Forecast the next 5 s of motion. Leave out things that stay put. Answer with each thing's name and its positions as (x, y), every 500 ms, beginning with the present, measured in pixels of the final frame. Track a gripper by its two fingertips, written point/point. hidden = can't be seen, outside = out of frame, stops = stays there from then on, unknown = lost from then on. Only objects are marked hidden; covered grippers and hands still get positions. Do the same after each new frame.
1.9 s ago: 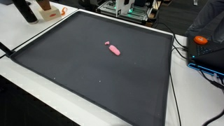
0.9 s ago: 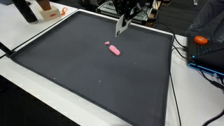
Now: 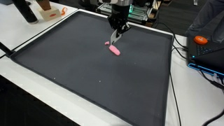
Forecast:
white dough scraper: (116, 36) (113, 40) (111, 42) (110, 44) (109, 46) (108, 47) (109, 47) (110, 45) (112, 44) stops
gripper: (116, 36)/(117, 37) (113, 40)/(114, 41) (112, 42)/(112, 43) (111, 44)/(111, 44) (109, 47)/(109, 47) (109, 48)/(109, 48) (110, 47)/(111, 48) (112, 46)/(112, 46) (112, 44)/(113, 44) stops

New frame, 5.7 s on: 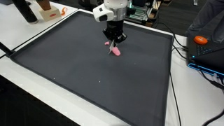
white dough scraper: (113, 45) (109, 48) (107, 50) (105, 51) (103, 50) (104, 46) (110, 40) (117, 34) (125, 29) (129, 34) (132, 42)
gripper: (114, 46)/(114, 46) (110, 49)/(110, 49) (107, 51)/(108, 51) (105, 51)/(105, 51) (103, 50)/(104, 51) (104, 47)/(104, 47) (109, 41)/(110, 41) (119, 35)/(119, 35) (125, 30)/(126, 30) (128, 36)/(128, 37) (130, 44)/(131, 44)

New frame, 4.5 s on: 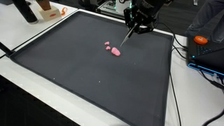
white dough scraper: (129, 34) (132, 42) (130, 48) (127, 50) (123, 51) (117, 50) (112, 47) (107, 46) (105, 43) (105, 37) (105, 33)
gripper: (128, 36)/(128, 36) (130, 43)/(131, 44) (129, 49)/(130, 49) (126, 51)/(127, 51) (123, 50)/(124, 51) (118, 50)/(118, 50) (111, 49)/(112, 49) (106, 49)/(106, 49) (103, 45)/(104, 45) (104, 39)/(104, 39) (104, 35)/(105, 35)

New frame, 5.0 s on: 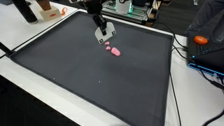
white dough scraper: (105, 33) (105, 30) (105, 29) (104, 28) (104, 27) (108, 27) (113, 32) (119, 39) (125, 44) (127, 47) (126, 45)
gripper: (104, 35)/(105, 35) (104, 32)/(104, 32) (104, 30)/(104, 30) (104, 30)/(104, 30) (103, 29)/(103, 29) (106, 28)/(107, 28) (113, 32)/(113, 33) (119, 39)/(120, 39) (125, 44)/(125, 44) (127, 47)/(127, 47) (126, 48)/(127, 49)

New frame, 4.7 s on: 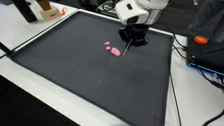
white dough scraper: (127, 48) (126, 44) (125, 41) (125, 36) (126, 26) (127, 24) (126, 26) (125, 35) (124, 41) (123, 43) (121, 45)
gripper: (126, 48)/(127, 48) (125, 49)/(126, 49) (124, 48)/(124, 49) (124, 37)/(125, 37) (125, 26)/(126, 26) (125, 25)/(126, 26) (125, 25)/(126, 26) (125, 36)/(125, 37) (123, 43)/(124, 43) (123, 45)/(123, 45) (120, 46)/(121, 46)

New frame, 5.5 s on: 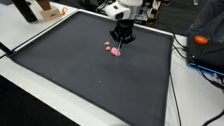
white dough scraper: (119, 47) (119, 48) (117, 51) (117, 52) (116, 53) (118, 51) (119, 47) (119, 47) (118, 52) (116, 56) (115, 58)
gripper: (119, 47)/(120, 48) (119, 49)/(119, 49) (118, 51)/(118, 52) (116, 53)/(117, 54) (117, 53)/(117, 54) (118, 51)/(119, 52) (119, 48)/(120, 48) (119, 47)/(120, 47) (118, 52)/(118, 52) (116, 57)/(117, 57) (115, 58)/(116, 59)

